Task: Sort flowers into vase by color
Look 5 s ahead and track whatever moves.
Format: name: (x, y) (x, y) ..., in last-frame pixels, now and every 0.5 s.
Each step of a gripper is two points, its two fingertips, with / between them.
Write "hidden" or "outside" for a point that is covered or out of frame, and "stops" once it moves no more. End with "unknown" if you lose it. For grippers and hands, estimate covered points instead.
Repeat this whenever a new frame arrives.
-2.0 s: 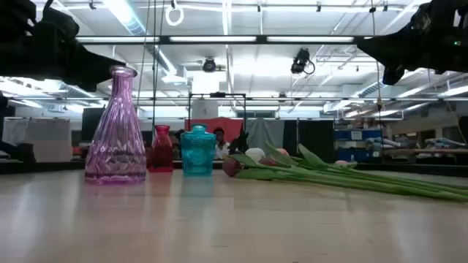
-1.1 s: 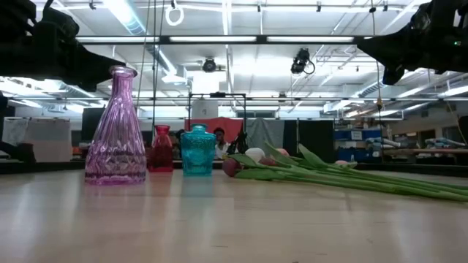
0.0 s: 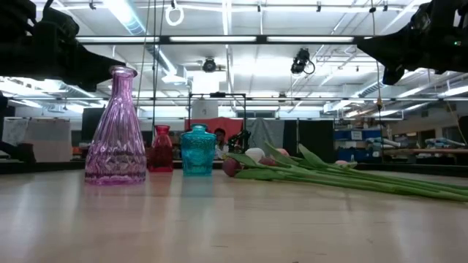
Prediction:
red tulip with slender leaves: (342, 167) (342, 167) (342, 167) (342, 167) (342, 167) (342, 167) (342, 167) (344, 158) (345, 148) (347, 138) hidden
pink tulip: (369, 169) (369, 169) (369, 169) (369, 169) (369, 169) (369, 169) (369, 169) (361, 164) (352, 158) (344, 152) (321, 151)
robot's left gripper: (127, 70)/(124, 67) (127, 70)/(124, 67) (126, 47)/(123, 41) (124, 37)/(121, 30) (122, 32)/(119, 24) (123, 33)/(120, 25) (123, 35)/(120, 28) (123, 35)/(120, 27) (123, 35)/(120, 27) (122, 30)/(118, 21) (120, 29)/(115, 20)
robot's right gripper: (357, 46)/(356, 47) (356, 46)/(356, 47) (370, 9)/(369, 10) (345, 45)/(345, 46) (336, 125)/(341, 128) (336, 149)/(349, 151) (375, 159)/(386, 157) (368, 172)/(378, 171) (372, 186)/(379, 184) (375, 124)/(375, 124) (284, 31)/(285, 32)

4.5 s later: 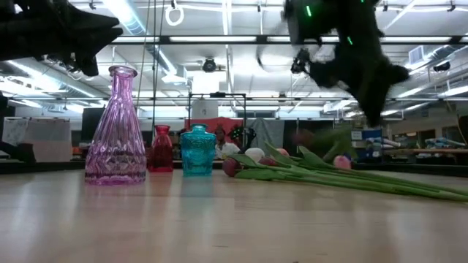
red tulip with slender leaves: (347, 138) hidden hidden hidden hidden (181, 31) (175, 38) (170, 45) (171, 57) (173, 82) (183, 90)
pink tulip: (344, 152) (321, 151) (299, 150) (285, 152) (277, 156) (269, 161) stops
robot's left gripper: (122, 30)/(118, 21) (120, 29)/(115, 20) (120, 35)/(114, 25) (118, 34)/(111, 23) (111, 36)/(105, 26) (116, 48)/(114, 40) (117, 52)/(116, 45) (117, 52)/(116, 45) (117, 52)/(116, 45) (117, 51)/(116, 44) (115, 47)/(113, 39)
robot's right gripper: (375, 124)/(375, 124) (284, 31)/(285, 32) (268, 18)/(269, 19) outside (189, 12)/(189, 12) (180, 20)/(180, 20) (172, 47)/(172, 47) (168, 57)/(169, 57) (168, 72)/(170, 73) (169, 85)/(176, 91) (203, 83)/(211, 87)

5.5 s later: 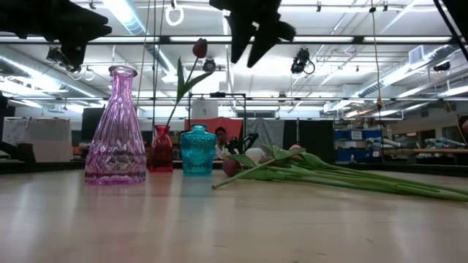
pink tulip: (269, 161) (269, 161) (269, 161) (272, 163) (276, 165) (262, 129) (216, 41) (178, 15) (144, 7) (134, 16) (131, 28)
pink tulip: (347, 172) (347, 172) (347, 172) (345, 171) (344, 171) (325, 166) stops
white tulip: (325, 171) (325, 171) (325, 171) (323, 171) (322, 171) (310, 166) stops
robot's right gripper: (236, 64)/(251, 68) (261, 123)/(280, 125) (262, 143)/(282, 145) (267, 163)/(282, 165) (276, 166)/(285, 167) (265, 139)/(266, 139) (211, 32)/(212, 34) outside outside outside outside

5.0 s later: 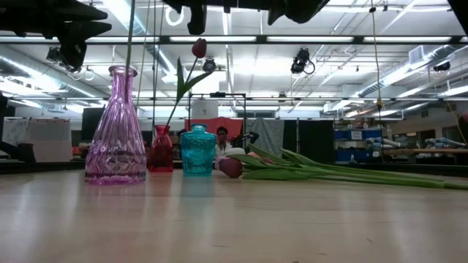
pink tulip: (131, 28) (133, 45) stops
pink tulip: (322, 167) (322, 167) (322, 167) (322, 167) (322, 167) (322, 167) (320, 163) (309, 149) (267, 102) (215, 50) (182, 42)
white tulip: (307, 165) (307, 165) (307, 165) (307, 165) (307, 165) (307, 165) (305, 162) (295, 148) (254, 97) (207, 42) (177, 31)
robot's left gripper: (111, 27)/(107, 17) (111, 26)/(107, 16) (111, 26)/(107, 16) (110, 25)/(106, 15) (110, 25)/(106, 15) (110, 25)/(106, 15) (110, 25)/(106, 15) (110, 25)/(106, 15) (110, 27)/(106, 17) (121, 37)/(118, 27) (143, 34)/(140, 26)
robot's right gripper: outside (141, 16)/(150, 29) (216, 88)/(223, 94) (313, 152)/(316, 149) (325, 165)/(328, 163) (314, 163)/(317, 162) (328, 175)/(329, 174) (315, 161)/(316, 160) (291, 125)/(292, 125) (210, 59)/(211, 60) (170, 46)/(171, 48)

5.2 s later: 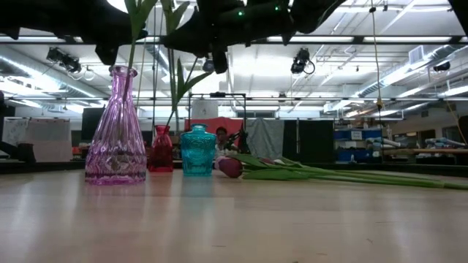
white tulip: (170, 31) (169, 24) (172, 27) (175, 34) (174, 36) (170, 30) (164, 26) (161, 26) (161, 29) (162, 31) (167, 30)
robot's left gripper: (147, 33)/(145, 25) (156, 34)/(155, 26) (168, 18)/(167, 11) (182, 31)/(182, 24) (177, 29)/(177, 23) (171, 26)/(171, 25) (164, 24)/(164, 23) (157, 33)/(157, 32) (140, 44)/(140, 43) (161, 39)/(161, 38) (177, 31)/(177, 31)
robot's right gripper: (164, 42)/(165, 44) (164, 34)/(165, 36) (167, 41)/(168, 43) (169, 47)/(170, 48) (170, 51)/(171, 52) (171, 48)/(172, 49) (170, 39)/(172, 41) (173, 42)/(176, 46) (206, 58)/(209, 63) (178, 54)/(185, 62) (176, 42)/(183, 48)

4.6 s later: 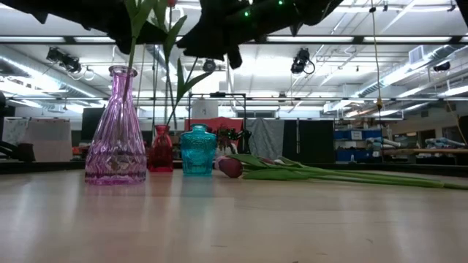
pink tulip: (168, 51) (176, 48) (184, 45) (186, 47) (187, 31) (188, 34) (184, 27) (181, 19) hidden (116, 11) (123, 26)
white tulip: (162, 32) (170, 29) (178, 25) (178, 33) (180, 26) (174, 35) (109, 95) (44, 156) (18, 180) stops
robot's left gripper: (167, 37)/(167, 36) (178, 27)/(178, 26) (179, 20)/(179, 19) (176, 32)/(176, 30) (170, 31)/(169, 28) (169, 21)/(168, 16) (156, 18)/(154, 13) (128, 4)/outside outside outside outside
robot's right gripper: (177, 46)/(184, 53) (178, 44)/(184, 50) (180, 44)/(184, 47) (184, 48)/(184, 48) (184, 37)/(185, 37) (184, 39)/(184, 40) (188, 21)/(189, 22) (180, 2)/(180, 3) outside outside outside

